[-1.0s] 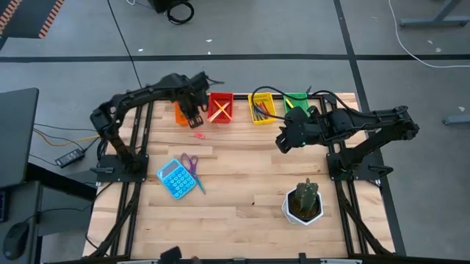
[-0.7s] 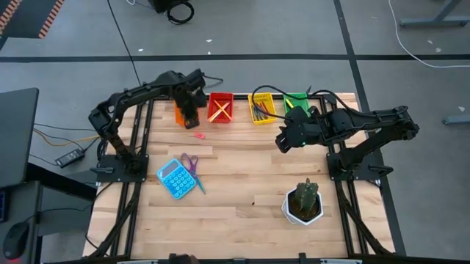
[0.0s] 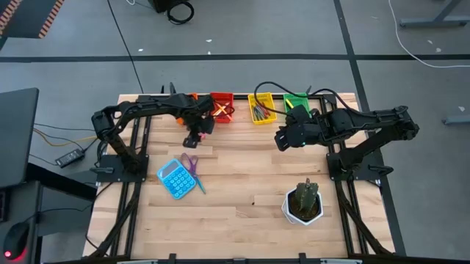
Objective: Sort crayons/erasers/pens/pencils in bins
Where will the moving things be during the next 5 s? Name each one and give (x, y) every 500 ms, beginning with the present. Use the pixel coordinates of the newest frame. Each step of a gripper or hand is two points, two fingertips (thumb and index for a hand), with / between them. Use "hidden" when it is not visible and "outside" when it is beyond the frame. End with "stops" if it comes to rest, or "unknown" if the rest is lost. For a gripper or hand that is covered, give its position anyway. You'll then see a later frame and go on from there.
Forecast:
pink eraser: (199, 136) (200, 136) (201, 136) (201, 136) (202, 136) hidden hidden hidden hidden hidden (191, 107)
robot's left gripper: (204, 134)/(201, 142) (200, 136)/(198, 143) (202, 133)/(200, 139) (202, 136)/(201, 142) (202, 137)/(201, 142) (201, 137)/(201, 140) (203, 125)/(203, 127) (190, 101)/(190, 102) (190, 105)/(191, 106) (197, 104)/(197, 104) (192, 109)/(192, 109)
robot's right gripper: (280, 128)/(286, 124) (280, 127)/(286, 124) (280, 122)/(286, 120) (279, 121)/(285, 119) (279, 121)/(285, 119) (279, 121)/(285, 119) (279, 121)/(285, 119) (278, 123)/(285, 121) (279, 123)/(285, 120) (284, 120)/(289, 118) (290, 120)/(290, 120)

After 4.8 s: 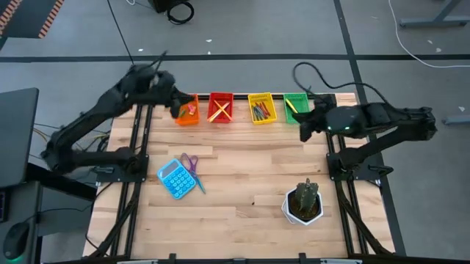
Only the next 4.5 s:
human hand: outside outside outside outside outside outside outside (7, 249)/(25, 243) (8, 241)/(27, 236) (9, 232)/(30, 227)
robot's left gripper: (195, 98)/(195, 98) (182, 123)/(182, 123) (179, 137)/(179, 137) (185, 144)/(185, 144) (185, 144)/(185, 145) (182, 139)/(182, 141) (182, 140)/(182, 141) (182, 140)/(182, 141) (183, 146)/(182, 147) (183, 148)/(182, 150)
robot's right gripper: (293, 115)/(293, 115) (289, 130)/(289, 130) (291, 134)/(291, 134) (290, 140)/(290, 140) stops

